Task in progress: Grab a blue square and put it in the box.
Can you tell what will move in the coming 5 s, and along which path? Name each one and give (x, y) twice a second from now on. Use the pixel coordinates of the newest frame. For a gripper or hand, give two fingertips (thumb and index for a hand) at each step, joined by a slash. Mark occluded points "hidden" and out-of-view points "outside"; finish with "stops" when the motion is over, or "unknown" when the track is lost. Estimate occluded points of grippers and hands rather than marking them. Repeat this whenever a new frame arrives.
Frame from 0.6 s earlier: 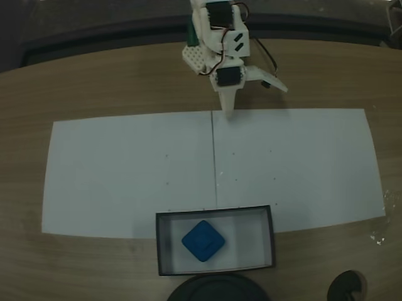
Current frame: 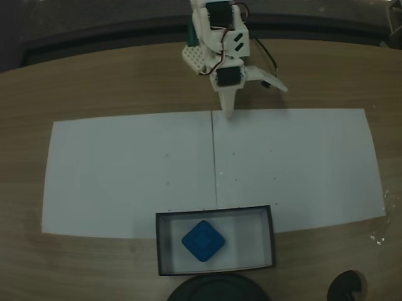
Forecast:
blue cube: (203, 241) (200, 242) (197, 243) (215, 203) (254, 149) (257, 154) (257, 154) (257, 154) (257, 154) (257, 153) (231, 179)
white robot gripper: (229, 118)/(228, 115) (229, 118)/(228, 115) (229, 118)/(228, 115) (229, 118)/(228, 115) (229, 118)/(228, 115) (235, 118)/(231, 114) (252, 119)/(240, 111) (266, 145)/(247, 124) (264, 164)/(251, 137) (263, 167)/(254, 143) (235, 193)/(231, 173)
human hand: outside outside (203, 247)/(189, 230) (221, 202)/(214, 185) (259, 150)/(259, 132) (264, 156)/(263, 134) outside outside outside outside outside

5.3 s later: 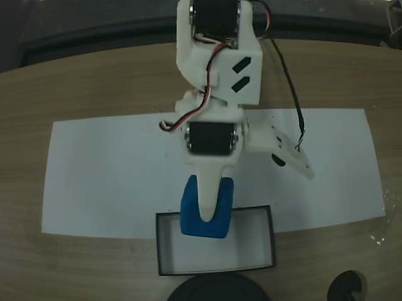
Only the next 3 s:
blue cube: (207, 206) (204, 235) (203, 244) stops
white robot gripper: (207, 221)/(208, 202) (208, 255)/(208, 231) (246, 188)/(245, 178) outside (216, 62)/(216, 63) (218, 114)/(218, 111) (222, 124)/(222, 120)

